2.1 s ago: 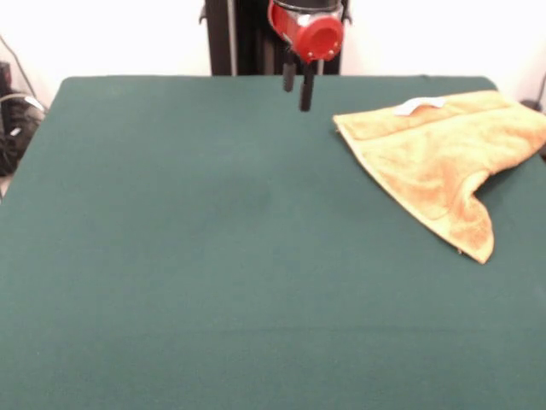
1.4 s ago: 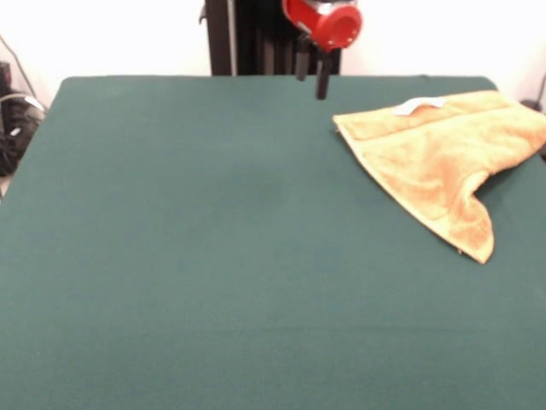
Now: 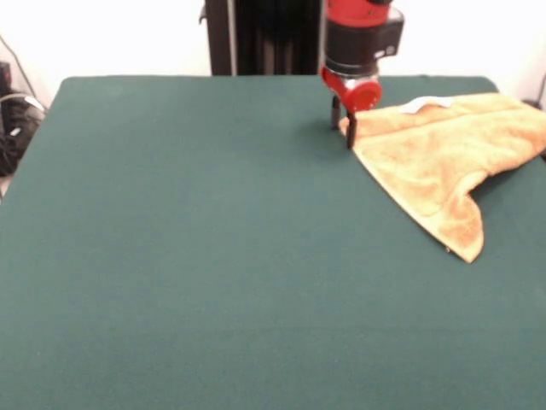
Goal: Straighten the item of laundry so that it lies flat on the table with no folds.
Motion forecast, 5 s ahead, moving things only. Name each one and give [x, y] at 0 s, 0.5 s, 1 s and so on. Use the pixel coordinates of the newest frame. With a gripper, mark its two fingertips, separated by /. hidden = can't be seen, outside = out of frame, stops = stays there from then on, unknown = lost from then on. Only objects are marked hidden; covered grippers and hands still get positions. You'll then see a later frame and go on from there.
gripper: [352, 146]/[341, 131] [352, 143]/[345, 128] [370, 135]/[364, 119] [382, 93]/[373, 77] [388, 49]/[379, 32] [390, 63]/[383, 47] [386, 100]/[380, 85] [378, 135]/[372, 119] [380, 136]/[373, 121] [376, 127]/[376, 127] [376, 127]/[376, 127]

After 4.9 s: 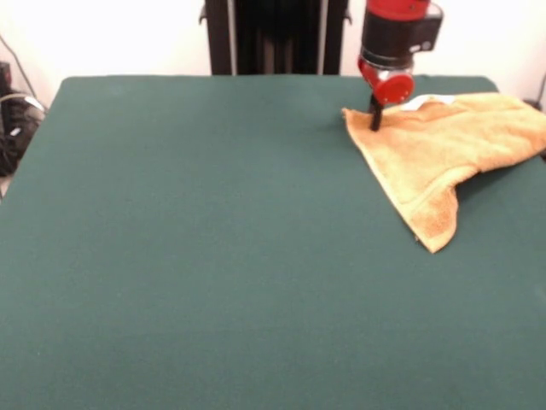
orange towel: [438, 150] [433, 148] [403, 140] [378, 132] [352, 124] [336, 117] [328, 115] stops
gripper: [376, 127]/[376, 127] [369, 125]/[369, 125] [329, 118]/[329, 118] [310, 109]/[310, 109] [285, 98]/[285, 98] [254, 81]/[254, 81] [248, 76]/[245, 70] [248, 83]/[240, 69] [248, 93]/[238, 78] [251, 98]/[241, 82] [232, 101]/[223, 84]

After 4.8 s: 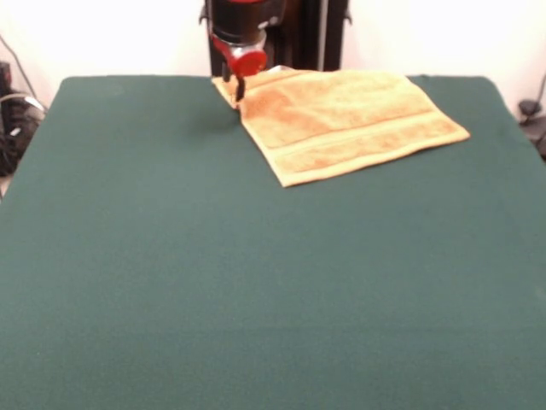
gripper: [240, 101]/[231, 85] [211, 74]/[204, 58] [193, 9]/outside [231, 58]/[225, 44] [246, 106]/[242, 93] [249, 160]/[246, 149] [271, 170]/[274, 158] [326, 125]/[327, 109] [257, 171]/[262, 158] [250, 176]/[255, 163] [264, 161]/[272, 147]

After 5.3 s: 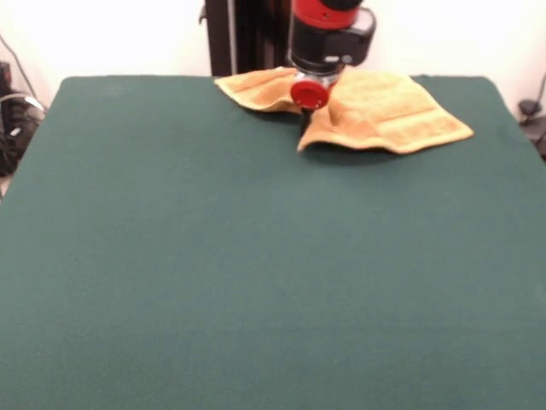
gripper: [307, 132]/[313, 115] [298, 124]/[304, 106] [275, 116]/[281, 99] [217, 81]/[220, 62] [245, 33]/[249, 14] [235, 53]/[242, 38] [155, 106]/[168, 95] [215, 131]/[224, 117] [265, 142]/[272, 127] [235, 133]/[246, 118] [281, 104]/[289, 88]

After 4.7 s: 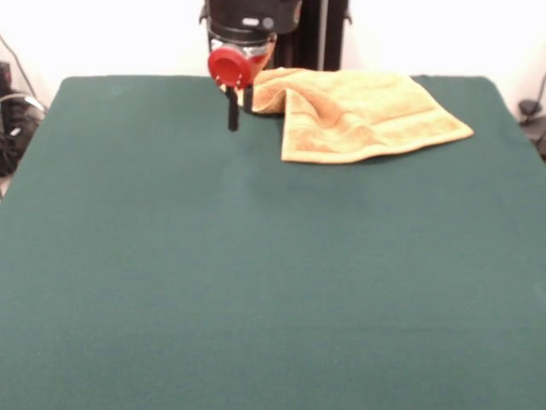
gripper: [237, 128]/[248, 113] [301, 98]/[307, 82] [306, 89]/[313, 72] [263, 103]/[273, 88] [282, 112]/[291, 96] [308, 110]/[314, 93] [297, 106]/[305, 89] [285, 95]/[295, 79] [283, 87]/[293, 71] [278, 70]/[289, 54] [275, 63]/[286, 46]

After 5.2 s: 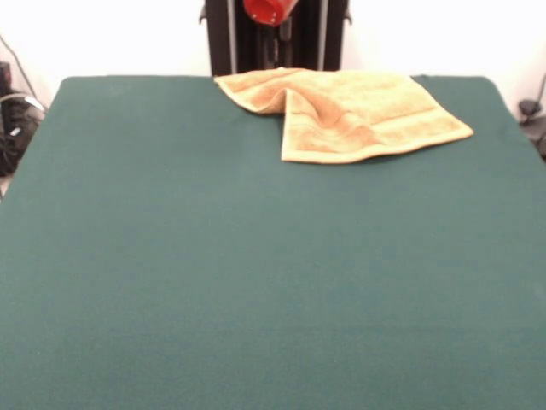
gripper: [275, 60]/[286, 43] [293, 32]/[302, 15] [241, 81]/[254, 67] [241, 115]/[254, 102] [300, 97]/[307, 80] [308, 67]/[316, 49] [255, 94]/[267, 79] [269, 102]/[280, 87] [281, 113]/[292, 98] [269, 141]/[280, 126] [287, 136]/[297, 121]

